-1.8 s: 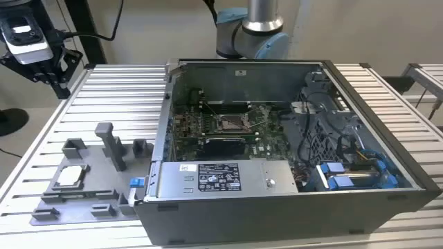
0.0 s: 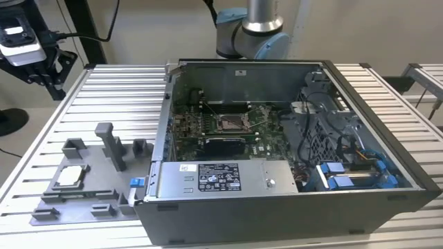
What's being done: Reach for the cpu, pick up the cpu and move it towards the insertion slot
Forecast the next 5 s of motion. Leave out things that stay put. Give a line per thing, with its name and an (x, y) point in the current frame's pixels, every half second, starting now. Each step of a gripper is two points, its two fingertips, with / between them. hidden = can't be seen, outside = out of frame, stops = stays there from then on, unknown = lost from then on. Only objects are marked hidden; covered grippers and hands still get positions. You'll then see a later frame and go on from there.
black robot gripper: (56, 99)/(62, 98) (50, 106)/(57, 105) (45, 113)/(51, 111) (42, 116)/(48, 115) (42, 116)/(48, 115) (42, 116)/(48, 116) (41, 117)/(48, 116) (40, 118)/(47, 118) (38, 118)/(48, 118) (35, 118)/(51, 118) (32, 117)/(53, 117)

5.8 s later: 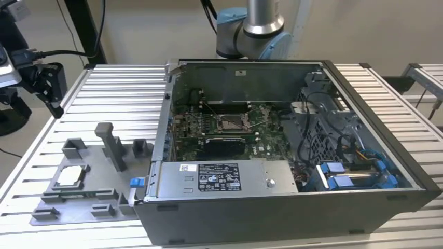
black robot gripper: (28, 116)/(57, 117) (28, 117)/(58, 118) (29, 119)/(58, 119) (30, 120)/(59, 120) (30, 122)/(59, 121) (31, 123)/(60, 123) (32, 125)/(61, 125) (33, 127)/(62, 126) (34, 129)/(63, 128) (36, 130)/(64, 130) (37, 132)/(65, 131)

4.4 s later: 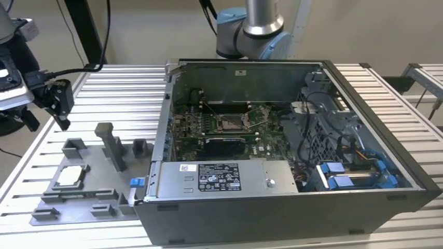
black robot gripper: (35, 130)/(64, 129) (37, 132)/(65, 131) (38, 134)/(66, 132) (39, 135)/(67, 133) (40, 137)/(68, 135) (42, 138)/(69, 137) (43, 140)/(70, 138) (43, 141)/(71, 140) (44, 142)/(72, 141) stops

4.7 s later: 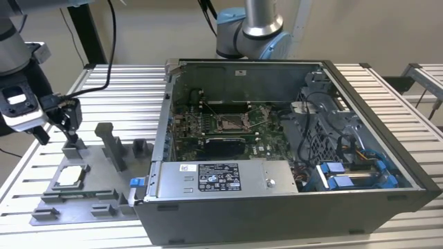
black robot gripper: (46, 144)/(73, 142) (46, 145)/(73, 143) (46, 148)/(73, 147) (45, 153)/(72, 151) (46, 157)/(73, 156) (48, 160)/(75, 159) (50, 163)/(76, 161) (51, 165)/(76, 163) (51, 166)/(77, 165) (52, 168)/(77, 166) (53, 170)/(78, 168)

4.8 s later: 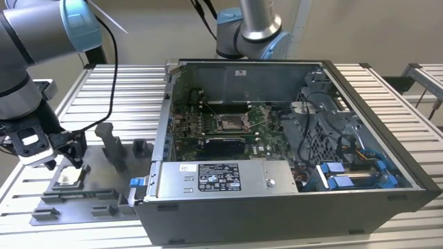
black robot gripper: (53, 169)/(78, 167) (53, 171)/(78, 169) (54, 173)/(79, 171) (55, 174)/(80, 173) stops

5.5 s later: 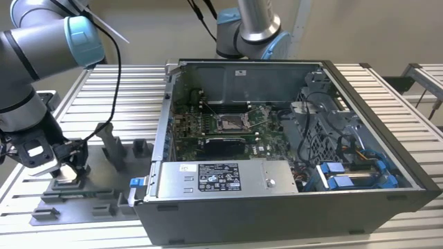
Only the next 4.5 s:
silver square CPU: (68, 173) (67, 172) (66, 171) (66, 170) (65, 169) (65, 168) (64, 167) stops
black robot gripper: (57, 175)/(79, 174) (56, 174)/(78, 173) (55, 173)/(77, 172) (55, 173)/(77, 171) (54, 172)/(76, 170) (53, 171)/(76, 169) (53, 170)/(75, 168) stops

